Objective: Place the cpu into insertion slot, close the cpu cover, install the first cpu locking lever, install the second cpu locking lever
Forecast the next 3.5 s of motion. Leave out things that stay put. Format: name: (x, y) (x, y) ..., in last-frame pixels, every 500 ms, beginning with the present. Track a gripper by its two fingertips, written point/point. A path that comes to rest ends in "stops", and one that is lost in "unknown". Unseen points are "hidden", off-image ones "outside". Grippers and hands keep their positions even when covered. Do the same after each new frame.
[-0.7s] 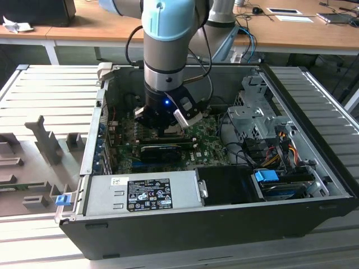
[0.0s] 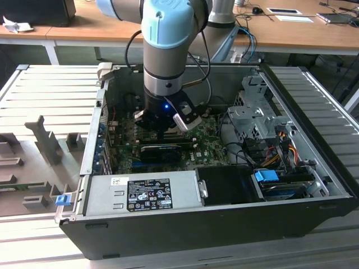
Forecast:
gripper: (162, 143)/(162, 143) (161, 144)/(161, 144) (157, 144)/(157, 144) (156, 144)/(156, 144) (156, 144)/(155, 144) (156, 145)/(155, 145) (155, 142)/(155, 142) (155, 137)/(155, 137)

